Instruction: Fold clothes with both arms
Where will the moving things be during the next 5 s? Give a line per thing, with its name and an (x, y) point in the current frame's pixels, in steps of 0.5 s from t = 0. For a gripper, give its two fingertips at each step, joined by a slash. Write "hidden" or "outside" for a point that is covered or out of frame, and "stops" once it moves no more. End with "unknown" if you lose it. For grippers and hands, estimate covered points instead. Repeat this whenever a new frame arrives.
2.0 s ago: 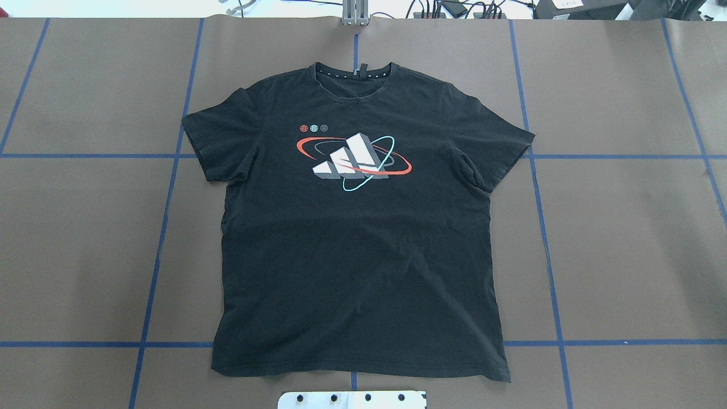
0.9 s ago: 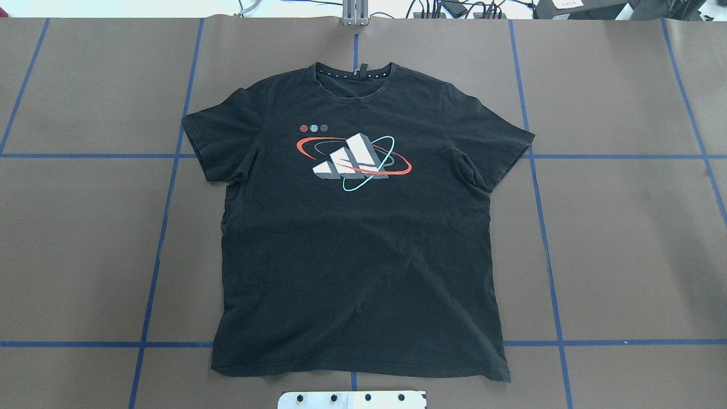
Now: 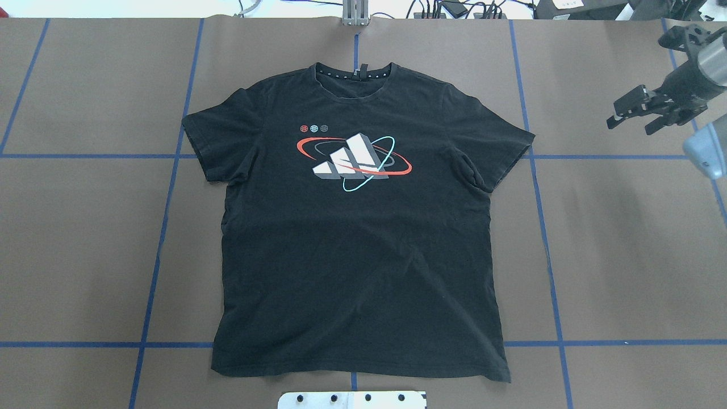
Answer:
robot's left gripper: outside outside outside outside outside outside outside outside outside outside (73, 96)/(109, 100)
robot's right gripper: (612, 127)/(647, 131) (556, 113)/(589, 122) (524, 126)/(556, 133) (514, 130)/(545, 136) (519, 136)/(543, 140) (526, 135)/(527, 136) (494, 119)/(494, 119) (417, 108)/(417, 108) (392, 117)/(398, 120) (372, 120)/(405, 133) (411, 135)/(447, 151)

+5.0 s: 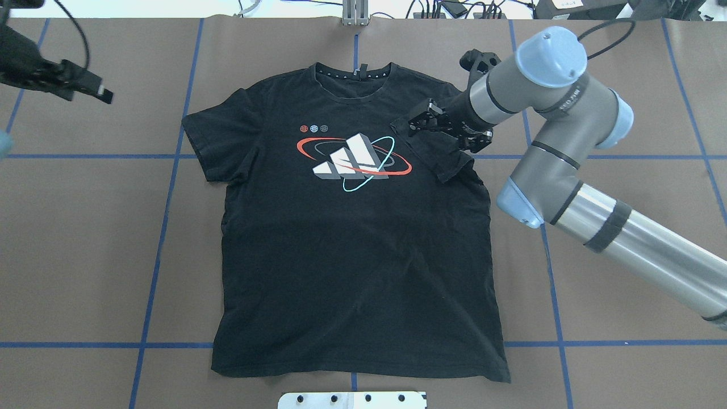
robot's left gripper: (73, 96)/(109, 100) (149, 105)/(178, 108) (168, 112)/(191, 114) (176, 116)/(194, 118) (184, 119)/(191, 120) (189, 112)/(190, 112) (254, 102)/(254, 102) (291, 101)/(296, 100) (290, 103)/(317, 93) (261, 138)/(296, 124) (256, 152)/(291, 138)
robot's right gripper: (411, 135)/(447, 151) (456, 147)/(492, 164) (464, 149)/(500, 166) (465, 149)/(501, 166) (464, 149)/(500, 166) (463, 149)/(499, 166) (463, 149)/(499, 166) (462, 149)/(498, 166) (452, 159)/(486, 182) (465, 254)/(504, 279) (471, 319)/(509, 345)

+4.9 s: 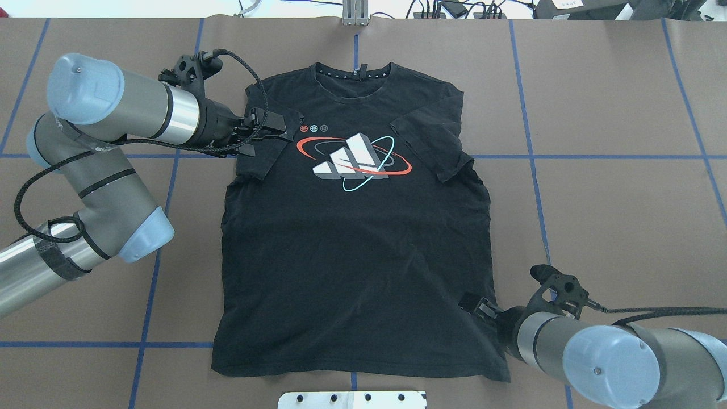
robot's left gripper: (256, 151)/(291, 137) (255, 152)/(290, 139) (256, 153)/(291, 139) (256, 153)/(290, 139) (253, 157)/(288, 143) (231, 231)/(266, 214) (227, 328)/(264, 311) (212, 360)/(250, 344) (211, 366)/(246, 351) (220, 370)/(240, 361) (232, 368)/(232, 368)
robot's right gripper: (466, 305)/(505, 331) (479, 341)/(519, 367) (482, 354)/(520, 378) (488, 359)/(514, 376) (499, 368)/(499, 369) (507, 368)/(508, 369) stops

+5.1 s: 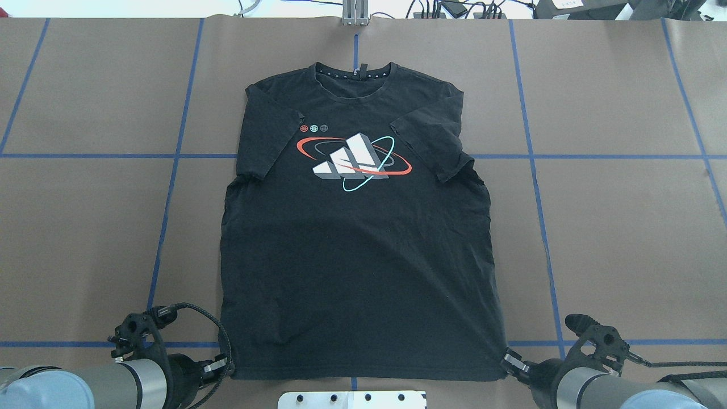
black printed T-shirt: (358, 231) (363, 236) (368, 203) (364, 171) (361, 157) (358, 148) stops
robot's left gripper: (232, 368)/(233, 368) (237, 370)/(238, 370) (249, 256)/(250, 255) (233, 151)/(234, 151) (238, 95)/(238, 95) (245, 59)/(253, 53) (219, 37)/(249, 11) (220, 36)/(249, 9) (212, 41)/(242, 14) (205, 45)/(235, 18) (204, 45)/(233, 18)
robot's right gripper: (510, 367)/(511, 368) (532, 357)/(533, 358) (536, 262)/(536, 263) (525, 157)/(525, 158) (506, 96)/(506, 97) (472, 69)/(481, 75) (460, 51)/(486, 69) (474, 117)/(503, 139) (476, 171)/(507, 195) (476, 191)/(506, 214) (463, 190)/(492, 211)

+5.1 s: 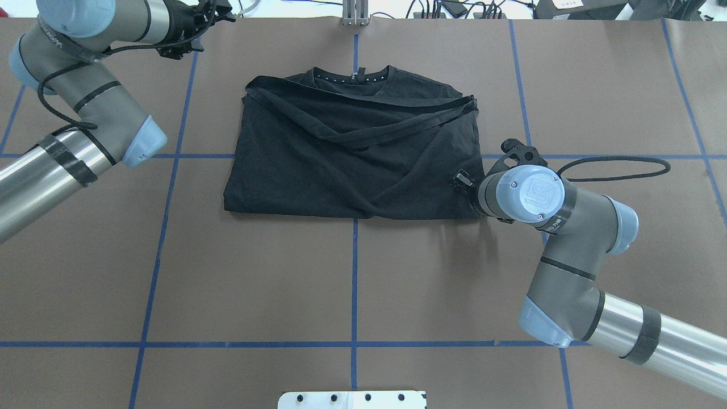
black printed T-shirt: (358, 148) (365, 152) (381, 164) (416, 242) (426, 262) (427, 265) (427, 265) (425, 263) (407, 251) (382, 223) (354, 183)
robot's left gripper: (203, 46)/(232, 19) (202, 47)/(231, 20) (203, 46)/(232, 19) (210, 49)/(240, 22) (239, 101)/(272, 75) (250, 188)/(287, 169) (261, 228)/(293, 214) (272, 227)/(284, 222) (272, 205)/(273, 205) (255, 123)/(256, 123) (280, 54)/(280, 54)
robot's right gripper: (459, 188)/(487, 208) (467, 195)/(470, 197) (500, 219)/(500, 220) (508, 338)/(509, 338) (486, 392)/outside (474, 270)/(518, 308) (476, 213)/(518, 249) (478, 205)/(520, 240) stops

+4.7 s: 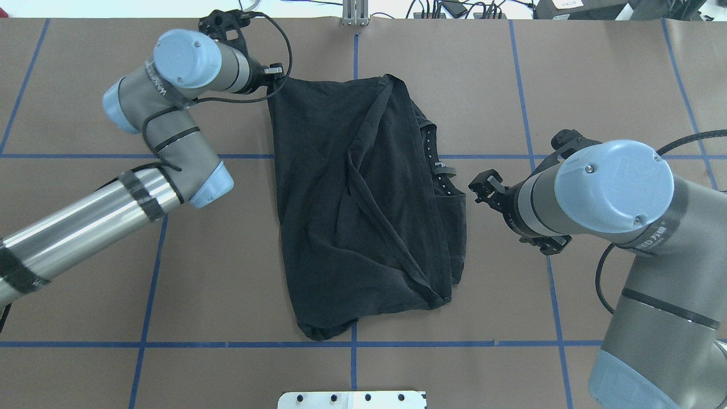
black printed T-shirt: (366, 201) (349, 174) (348, 177) (348, 177) (348, 177) (348, 177) (348, 177) (348, 177) (348, 177) (348, 177) (354, 183)
robot's left gripper: (268, 85)/(269, 85) (279, 43)/(285, 41) (247, 61)/(279, 54) (228, 75)/(266, 66) (227, 76)/(265, 65) (223, 77)/(261, 67) (220, 79)/(259, 69) (220, 79)/(258, 69) (219, 80)/(257, 69) (217, 82)/(255, 70) (219, 132)/(253, 110)
robot's right gripper: (481, 200)/(522, 235) (477, 202)/(518, 237) (437, 230)/(474, 264) (413, 249)/(439, 285) (410, 247)/(436, 281) (407, 246)/(431, 277) (406, 244)/(429, 274) (406, 246)/(427, 273) (405, 250)/(417, 265) (410, 257)/(411, 258) (425, 259)/(426, 260)

